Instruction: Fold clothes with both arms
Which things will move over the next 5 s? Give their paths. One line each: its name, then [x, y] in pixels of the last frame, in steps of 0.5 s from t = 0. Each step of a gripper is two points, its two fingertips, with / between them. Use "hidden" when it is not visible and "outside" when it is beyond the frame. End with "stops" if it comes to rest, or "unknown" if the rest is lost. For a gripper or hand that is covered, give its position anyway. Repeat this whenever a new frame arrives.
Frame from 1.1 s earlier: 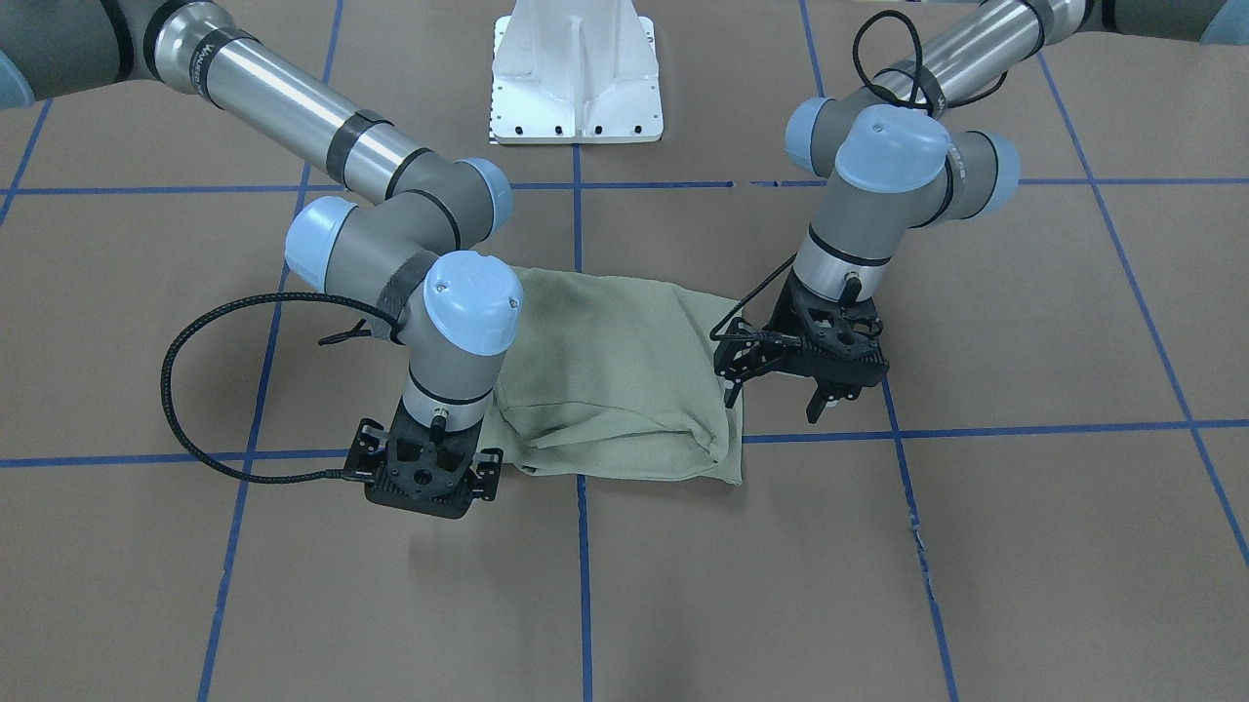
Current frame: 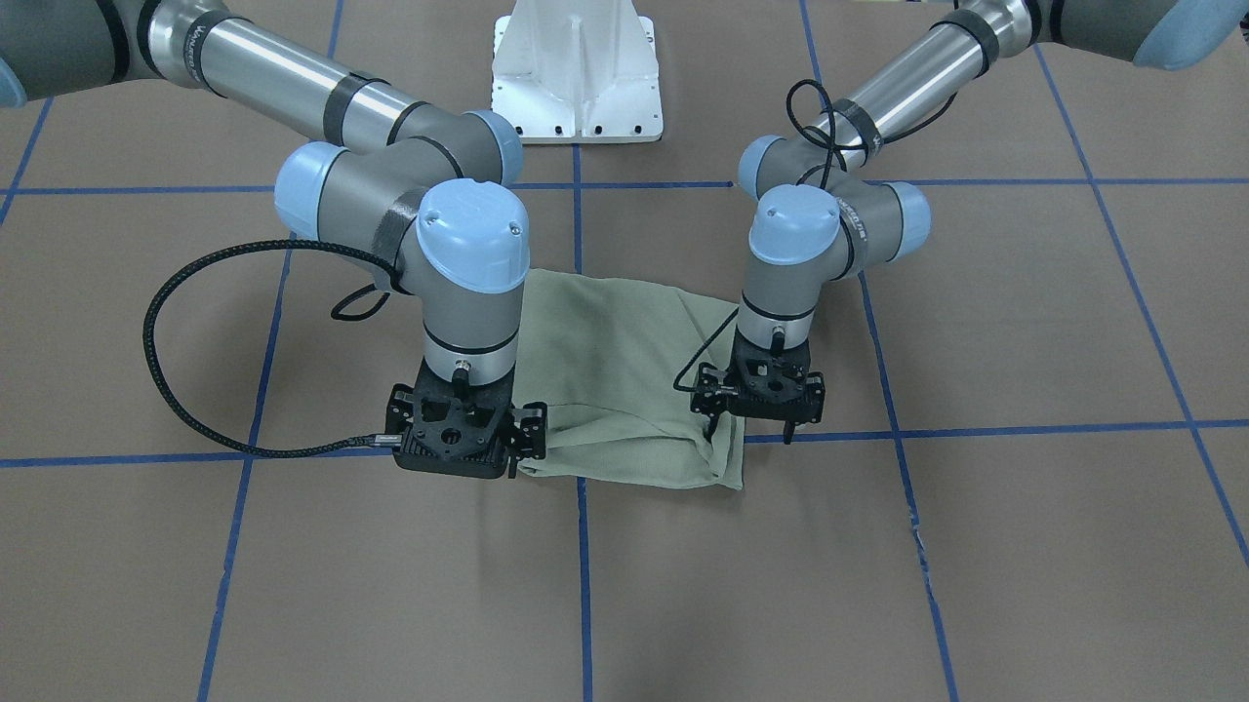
pale green folded garment: [617, 378] [644, 400] [671, 422] [679, 429] stops
robot's left gripper: [782, 439]/[713, 432] [860, 511]/[788, 509] [857, 485]/[780, 475] [938, 387]/[853, 366] [1216, 332]/[1114, 303] outside outside outside outside outside outside
robot's right gripper: [508, 472]/[424, 463] [503, 472]/[420, 462] [507, 449]/[422, 445] [388, 411]/[297, 420] [110, 374]/outside outside outside stops

